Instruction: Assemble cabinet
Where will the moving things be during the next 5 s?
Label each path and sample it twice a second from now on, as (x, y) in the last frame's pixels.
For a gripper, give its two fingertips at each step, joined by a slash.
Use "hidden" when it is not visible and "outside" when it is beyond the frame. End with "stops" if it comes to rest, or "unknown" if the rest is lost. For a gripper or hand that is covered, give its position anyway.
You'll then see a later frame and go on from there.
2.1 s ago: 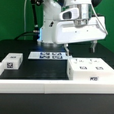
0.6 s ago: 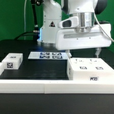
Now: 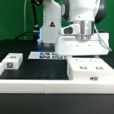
white cabinet body with doors: (90, 70) (90, 70) (90, 70) (90, 70) (89, 70) (88, 69) (89, 68) (89, 65) (88, 64) (89, 61) (90, 60)
gripper: (72, 68)/(92, 67) (69, 69)/(90, 68) (70, 70)/(91, 70) (71, 70)/(91, 69) (77, 70)/(87, 70) (82, 70)/(82, 70) (82, 68)/(82, 68) (81, 55)/(81, 55) (81, 56)/(81, 56) (84, 47)/(84, 47) (84, 46)/(84, 46)

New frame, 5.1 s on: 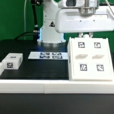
gripper: (84, 46)/(85, 46) (87, 41)/(87, 41) (86, 43)/(86, 43) (86, 37)/(86, 37) (85, 37)/(85, 37) (83, 37)/(88, 37) (74, 38)/(96, 37) (68, 43)/(90, 43) (68, 43)/(90, 43) (45, 46)/(66, 46) (30, 48)/(51, 48)

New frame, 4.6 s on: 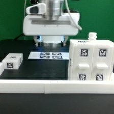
white rectangular cabinet top: (12, 61) (12, 61) (12, 61) (12, 61) (12, 61) (13, 61) (15, 59) (22, 49) (39, 33) (53, 28) (59, 27)
gripper: (38, 47)/(59, 47) (28, 48)/(49, 48) (10, 52)/(31, 51) outside/(21, 54) (0, 59)/(21, 58) (2, 60)/(22, 60) (5, 60)/(19, 60) (12, 49)/(26, 49) (32, 30)/(48, 30) (44, 27)/(61, 27) (50, 25)/(67, 25)

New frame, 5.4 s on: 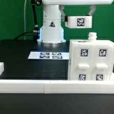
white rectangular cabinet top: (79, 22) (88, 24) (94, 27) (97, 27) (96, 28) (94, 28) (93, 32) (94, 32) (94, 32) (94, 32) (92, 32)
gripper: (67, 21)/(86, 21) (77, 23)/(96, 23) (83, 26)/(103, 25) (86, 27)/(106, 26) (83, 27)/(103, 26) (81, 28)/(101, 27) (81, 31)/(101, 31) (82, 31)/(102, 31) (82, 31)/(102, 31) (82, 31)/(102, 31) (83, 31)/(103, 31)

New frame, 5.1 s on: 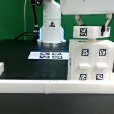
white rectangular cabinet top: (92, 32) (93, 32) (95, 33) stops
gripper: (84, 31)/(103, 31) (88, 32)/(103, 32) (93, 31)/(101, 32) (95, 31)/(101, 32) (95, 23)/(105, 21) (93, 23)/(111, 20) (91, 23)/outside (89, 23)/outside (93, 23)/outside (95, 23)/outside (101, 25)/(107, 26)

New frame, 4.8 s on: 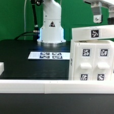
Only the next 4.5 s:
gripper: (100, 23)/(110, 24) (103, 25)/(103, 27) (99, 26)/(101, 28) (99, 26)/(101, 28) (98, 26)/(100, 28) (95, 30)/(97, 31) (94, 31)/(97, 31) (94, 31)/(97, 31) (91, 31)/(100, 31) (88, 31)/(104, 32)

